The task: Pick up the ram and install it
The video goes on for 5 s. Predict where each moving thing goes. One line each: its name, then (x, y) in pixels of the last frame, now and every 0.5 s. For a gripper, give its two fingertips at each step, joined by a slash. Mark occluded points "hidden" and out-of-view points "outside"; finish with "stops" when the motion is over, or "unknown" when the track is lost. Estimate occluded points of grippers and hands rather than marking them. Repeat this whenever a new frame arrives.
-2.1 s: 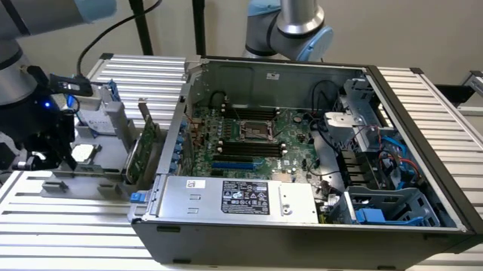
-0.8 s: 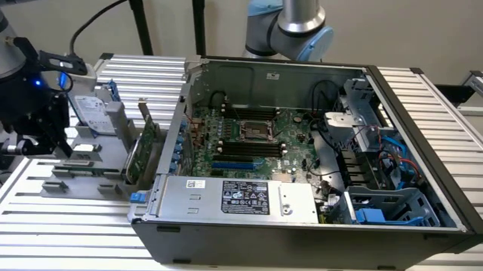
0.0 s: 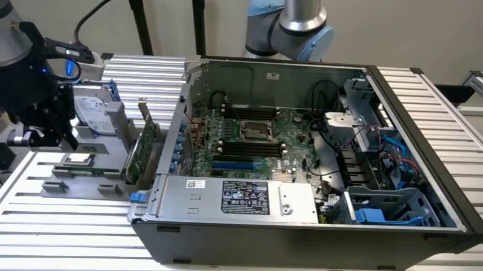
green RAM stick: (69, 148) (75, 141) (80, 135) (86, 127) (96, 123) (106, 120) (122, 119) (136, 118) (151, 117) (166, 117) (181, 117)
gripper: (70, 147)/(70, 147) (76, 141)/(76, 141) (83, 134)/(83, 134) (91, 126)/(91, 126) (100, 121)/(100, 121) (114, 118)/(114, 118) (128, 117)/(128, 117) (143, 116)/(143, 116) (157, 115)/(157, 115) (173, 116)/(173, 116) (188, 116)/(188, 116)

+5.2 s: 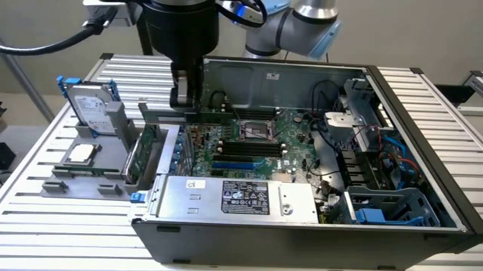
green RAM stick: (187, 117) (203, 118) (217, 118) (232, 117) (240, 114) (246, 111) (248, 108) (249, 105) stops
gripper: (194, 116)/(194, 116) (209, 116)/(209, 116) (224, 116)/(224, 116) (237, 115)/(237, 115) (247, 113)/(247, 113) (251, 109)/(251, 109) (253, 106)/(253, 106) (253, 104)/(253, 104) stops

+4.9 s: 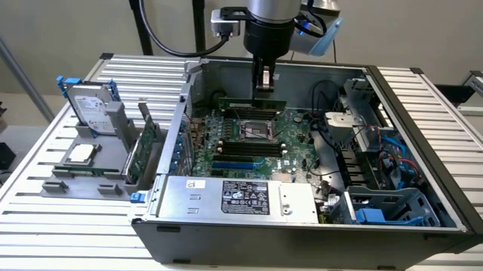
green RAM stick: (252, 105) (252, 104) (252, 104) (252, 104) (251, 104) (251, 104) (252, 108) (252, 113) (253, 118) (254, 124) (254, 128)
gripper: (256, 103)/(256, 103) (256, 103)/(256, 103) (256, 103)/(256, 103) (255, 103)/(255, 103) (255, 103)/(255, 103) (254, 103)/(254, 103) (255, 106)/(255, 106) (256, 111)/(256, 111) (257, 117)/(257, 117) (258, 122)/(258, 122) (258, 126)/(258, 126)

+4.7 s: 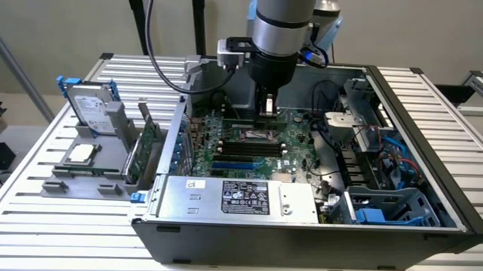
green RAM stick: (254, 126) (254, 129) (254, 133) (254, 136) (254, 138) (254, 140) (253, 142) (253, 143) stops
gripper: (258, 124)/(258, 124) (258, 128)/(258, 128) (258, 131)/(258, 131) (258, 134)/(258, 134) (258, 136)/(258, 136) (258, 138)/(258, 138) (258, 139)/(258, 139) (257, 141)/(257, 141) (257, 144)/(257, 144) stops

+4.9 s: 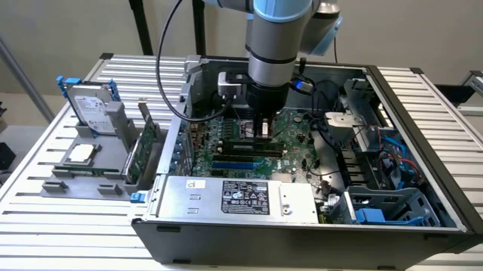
gripper: (257, 146)/(257, 146) (257, 146)/(257, 146) (256, 146)/(256, 146) (256, 146)/(256, 146) (256, 146)/(256, 146) (256, 130)/(258, 157) (256, 129)/(258, 156) (256, 125)/(258, 153) (256, 141)/(256, 141) stops

